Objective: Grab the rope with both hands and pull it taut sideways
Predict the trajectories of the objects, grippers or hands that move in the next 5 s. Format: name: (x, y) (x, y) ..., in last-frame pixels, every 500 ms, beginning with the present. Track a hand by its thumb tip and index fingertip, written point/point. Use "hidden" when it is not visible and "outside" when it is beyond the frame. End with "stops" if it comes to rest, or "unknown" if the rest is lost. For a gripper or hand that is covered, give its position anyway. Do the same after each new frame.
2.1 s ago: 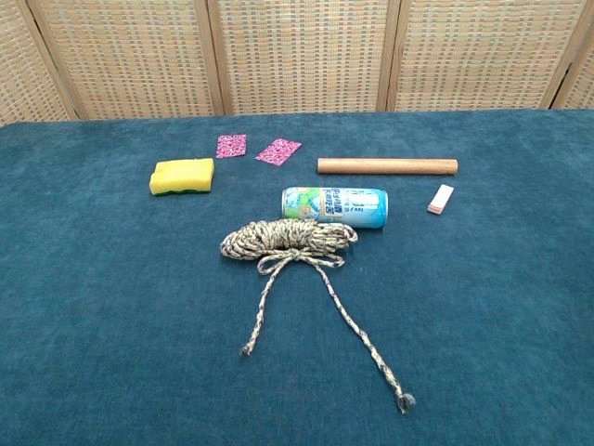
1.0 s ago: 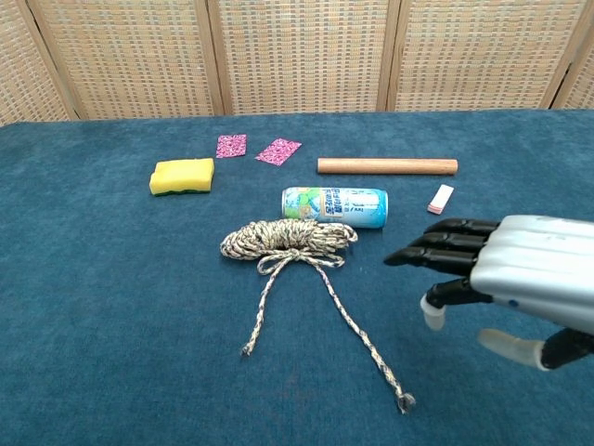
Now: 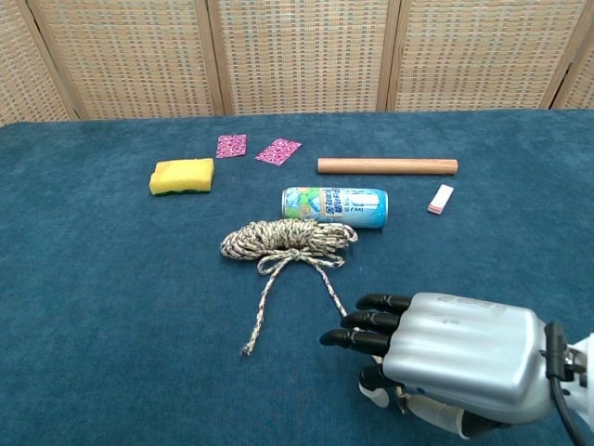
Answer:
left robot hand: outside outside outside outside outside outside outside outside (62, 315)/(146, 195) (126, 317)/(182, 250) (198, 324)/(228, 303)
right robot hand: (409, 402)/(383, 403) (446, 365)/(419, 361) (457, 326)/(421, 300) (438, 322)/(408, 283) (428, 336)/(409, 305) (428, 350)/(415, 325) (430, 347)/(425, 332) (428, 335)/(424, 328) (426, 325)/(422, 317) stops

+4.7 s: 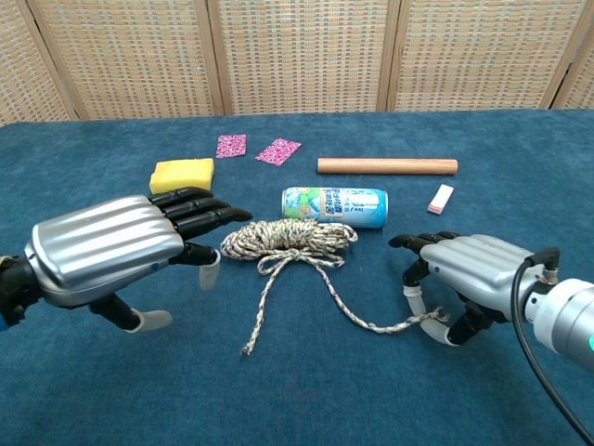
speckled rope bundle: (299, 255) (299, 255) (299, 255) (299, 255) (299, 255) (299, 254) (298, 252) (283, 246) (261, 245) stops
left robot hand: (169, 318)/(207, 286) (217, 328)/(241, 315) (231, 338)/(253, 327) (243, 348)/(265, 338) (252, 352)/(267, 345) (251, 349)/(258, 345) (227, 328)/(234, 323) (154, 276)/(161, 271) (71, 238)/(76, 232) (40, 238)/(46, 233) (25, 232)/(44, 182)
right robot hand: (423, 323)/(420, 316) (423, 326)/(420, 319) (421, 325)/(418, 318) (422, 324)/(418, 316) (424, 323)/(420, 316) (423, 323)/(420, 316) (428, 312)/(424, 305) (446, 280)/(443, 273) (487, 243)/(484, 235) (525, 224)/(521, 217) (533, 207)/(513, 156)

